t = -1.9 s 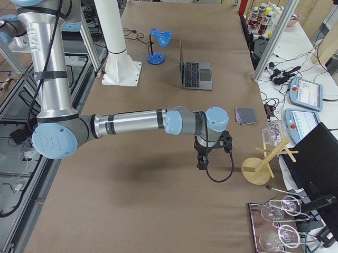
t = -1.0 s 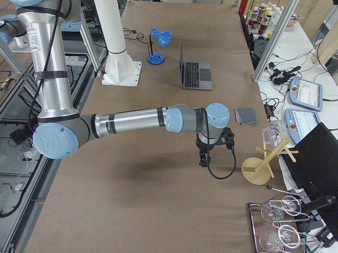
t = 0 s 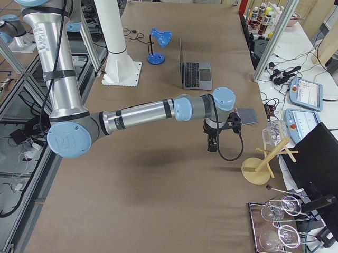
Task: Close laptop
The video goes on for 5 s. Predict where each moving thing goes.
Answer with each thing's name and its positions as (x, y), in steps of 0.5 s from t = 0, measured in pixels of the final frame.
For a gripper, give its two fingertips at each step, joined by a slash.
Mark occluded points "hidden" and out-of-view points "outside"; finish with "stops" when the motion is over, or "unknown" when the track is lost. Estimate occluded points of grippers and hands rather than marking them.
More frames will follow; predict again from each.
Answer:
robot's left gripper: outside (200, 2)/(202, 6) (192, 17)/(194, 20) (184, 29)/(186, 33) (180, 39)/(180, 39) (175, 43)/(175, 43) (172, 46)/(172, 46) (172, 47)/(172, 47) (173, 49)/(173, 49) (180, 52)/(180, 52) (193, 52)/(193, 52)
robot's right gripper: (206, 133)/(209, 149) (209, 113)/(210, 129) (196, 98)/(196, 112) (180, 86)/(179, 99) (174, 86)/(174, 93) (169, 85)/(169, 85) (167, 77)/(167, 77) (167, 69)/(167, 69) (173, 67)/(173, 67) (181, 67)/(181, 67) (192, 67)/(192, 67)

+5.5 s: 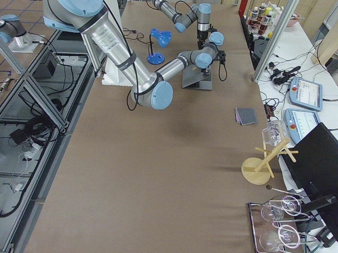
robot's left gripper: (200, 55)/(200, 55) (204, 58)/(204, 58) (207, 59)/(207, 59) (205, 61)/(205, 61) (205, 62)/(205, 62) (209, 56)/(209, 56) (207, 38)/(210, 41) (206, 17)/(208, 21) (200, 1)/(200, 6) outside outside
robot's right gripper: (202, 71)/(202, 71) (205, 80)/(205, 80) (205, 82)/(205, 82) (208, 78)/(208, 78) (212, 75)/(212, 75) (216, 69)/(216, 69) (219, 72)/(221, 83) (222, 101)/(226, 115) (215, 135)/(222, 151) (202, 152)/(205, 170) (192, 153)/(194, 171)

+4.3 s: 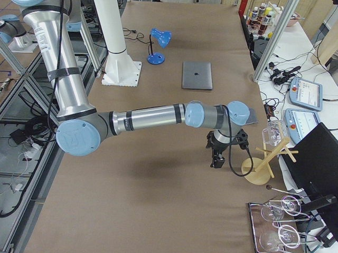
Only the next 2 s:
robot's right gripper: (208, 148)/(212, 165) (195, 151)/(198, 169) (189, 155)/(191, 173) stops

